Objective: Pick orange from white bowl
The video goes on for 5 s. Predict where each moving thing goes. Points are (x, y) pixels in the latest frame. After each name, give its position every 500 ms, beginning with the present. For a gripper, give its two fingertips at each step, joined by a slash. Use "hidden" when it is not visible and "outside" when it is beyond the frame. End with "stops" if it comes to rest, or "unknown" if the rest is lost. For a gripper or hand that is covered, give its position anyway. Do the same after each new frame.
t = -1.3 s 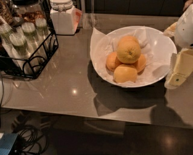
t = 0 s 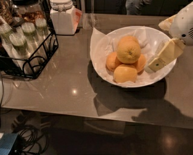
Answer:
large yellowish orange: (129, 52) (129, 52) (129, 52) (129, 52) (129, 52) (129, 52) (128, 52) (128, 51) (128, 51) (129, 48) (129, 47)
robot gripper with cream fingers: (147, 70)/(160, 25) (141, 67)/(155, 27) (136, 64)/(150, 28) (131, 67)/(145, 34) (128, 68)/(142, 38) (126, 68)/(138, 40) (123, 65)/(134, 42) (121, 62)/(130, 43) (121, 61)/(130, 43) (122, 58)/(130, 40) (123, 59)/(130, 38)

